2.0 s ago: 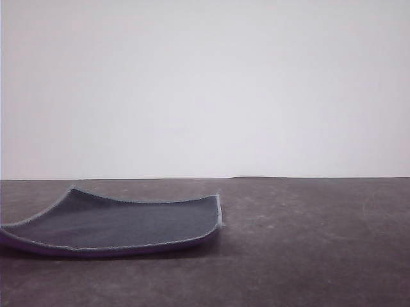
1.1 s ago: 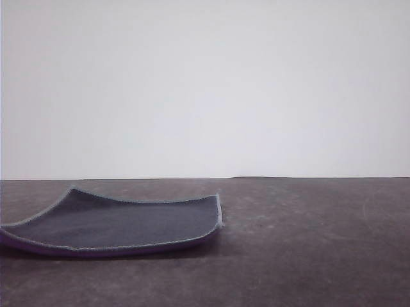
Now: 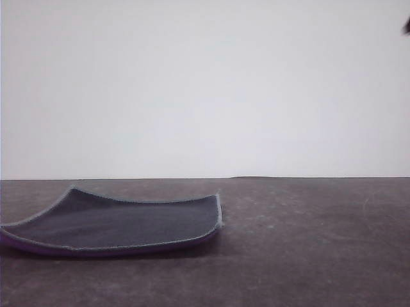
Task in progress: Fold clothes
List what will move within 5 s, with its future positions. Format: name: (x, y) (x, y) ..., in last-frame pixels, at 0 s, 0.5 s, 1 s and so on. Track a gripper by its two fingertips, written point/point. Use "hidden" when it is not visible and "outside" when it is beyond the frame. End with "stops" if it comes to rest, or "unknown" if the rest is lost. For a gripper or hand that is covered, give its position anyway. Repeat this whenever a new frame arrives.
robot's left gripper: outside outside outside outside/(33, 109) (25, 180)/(57, 164) (52, 180)/(79, 164) (80, 198)/(105, 181) (82, 200)/(108, 183) (92, 196)/(92, 196) (82, 198)/(83, 197) (63, 202)/(64, 201)
robot's right gripper: (405, 28)/(405, 28) (353, 116)/(353, 116) (362, 125)/(367, 127) (317, 107)/(355, 129) (251, 143)/(283, 169) (204, 156)/(232, 182) (189, 174)/(218, 202) (178, 177)/(203, 200) (192, 189)/(192, 189) (201, 197)/(201, 197) (198, 188)/(198, 189)

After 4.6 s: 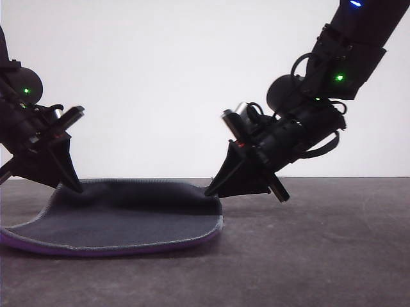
purple and grey cloth: (118, 218) (114, 220) (110, 221) (109, 232) (109, 232) (109, 232) (109, 232) (109, 232) (106, 232) (96, 227) (79, 214)
robot's left gripper: (81, 194)/(81, 193) (58, 203)/(58, 203) (38, 204)/(38, 204) (14, 215)/(42, 190) (27, 191)/(52, 168) outside/(23, 128) outside stops
robot's right gripper: (202, 196)/(202, 196) (200, 191)/(201, 192) (205, 201)/(205, 202) (194, 180)/(206, 209) (197, 168)/(213, 203) (258, 87)/(279, 111) (255, 153)/(280, 176) (210, 196)/(236, 222) (196, 229)/(198, 232) (162, 192)/(163, 192) (71, 173)/(71, 173)

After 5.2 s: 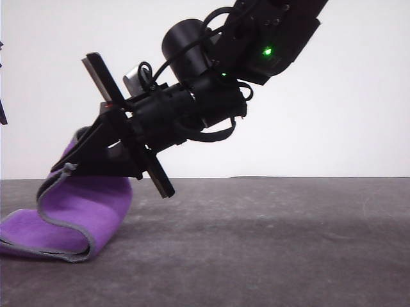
purple and grey cloth: (73, 207) (67, 207) (69, 218) (70, 226) stops
robot's left gripper: outside outside outside outside outside/(11, 127) (6, 138)/(18, 130) (15, 134)/(16, 133) (14, 134)/(15, 133) outside outside outside
robot's right gripper: (47, 171)/(47, 172) (25, 161)/(33, 174) (6, 143)/(28, 178) (89, 133)/(110, 160) (265, 109)/(286, 118) (356, 95)/(363, 98) (357, 95)/(357, 96) stops

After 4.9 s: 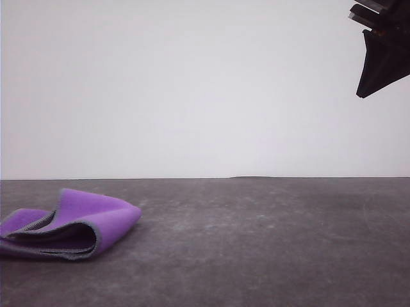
robot's right gripper: (356, 95)/(357, 96) (356, 95)/(357, 96) (356, 95)/(357, 96) (364, 78)/(365, 78) outside outside outside outside outside outside outside

